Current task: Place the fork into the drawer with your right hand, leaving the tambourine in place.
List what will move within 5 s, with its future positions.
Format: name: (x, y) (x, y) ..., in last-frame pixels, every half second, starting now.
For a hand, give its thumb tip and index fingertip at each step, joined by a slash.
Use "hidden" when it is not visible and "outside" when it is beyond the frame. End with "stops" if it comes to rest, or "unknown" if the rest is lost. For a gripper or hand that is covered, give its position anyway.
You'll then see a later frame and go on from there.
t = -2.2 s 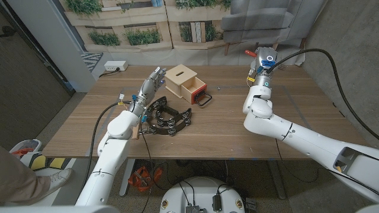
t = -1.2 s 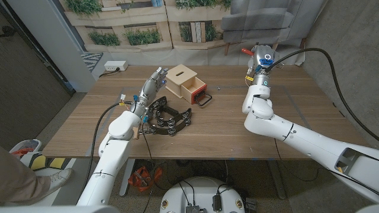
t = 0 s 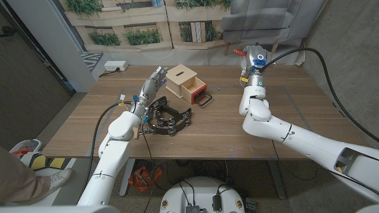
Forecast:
red-handled fork: (243, 54) (235, 56) (229, 56) (227, 57) (225, 57) (223, 58) (219, 58) (216, 59) (213, 60) (208, 61) (205, 62)
left robot hand: (166, 72)/(160, 67) (164, 72)/(158, 67) (163, 73)/(157, 68) (162, 73)/(156, 69) (161, 74)/(155, 69) (160, 74)/(153, 70) stops
right robot hand: (244, 56)/(245, 50) (237, 57)/(237, 52) (230, 59)/(231, 53) (228, 59)/(228, 53) (227, 59)/(227, 54) (225, 60)/(225, 54) (222, 60)/(221, 55) (219, 62)/(217, 56) (215, 62)/(214, 57) (211, 63)/(210, 58) (207, 64)/(206, 60)

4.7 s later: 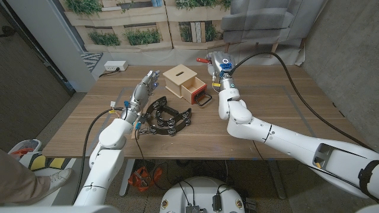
red-handled fork: (207, 61) (203, 63) (200, 65) (196, 66) (192, 66) (187, 66) (182, 65) (178, 66) (174, 68) (172, 68) (170, 69)
right robot hand: (210, 63)/(208, 59) (206, 65)/(205, 60) (202, 67)/(201, 62) (198, 68)/(198, 63) (194, 69)/(194, 63) (189, 69)/(188, 63) (185, 68)/(183, 63) (180, 69)/(179, 63) (177, 71)/(175, 65) (175, 71)/(173, 65) (172, 71)/(170, 66)

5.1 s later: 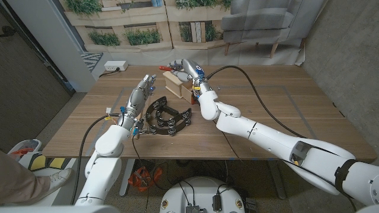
red-handled fork: (169, 69) (170, 70) (171, 72) (173, 74) (175, 75) (175, 75) (176, 76) (176, 76) (178, 78) (180, 79) (181, 80)
right robot hand: (172, 72)/(169, 66) (173, 73)/(169, 68) (174, 75)/(171, 69) (176, 77)/(173, 71) (177, 78)/(175, 72) (177, 78)/(175, 73) (178, 79)/(175, 73) (178, 79)/(176, 73) (179, 81)/(177, 75) (180, 82)/(179, 76) (182, 83)/(180, 77)

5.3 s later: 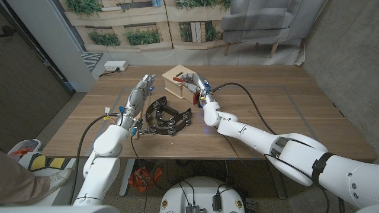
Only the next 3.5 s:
right robot hand: (183, 83)/(181, 78) (183, 84)/(181, 78) (181, 83)/(181, 76) (179, 83)/(180, 74) (177, 83)/(181, 73) (177, 82)/(182, 70) (176, 79)/(181, 68) (176, 76)/(181, 65)

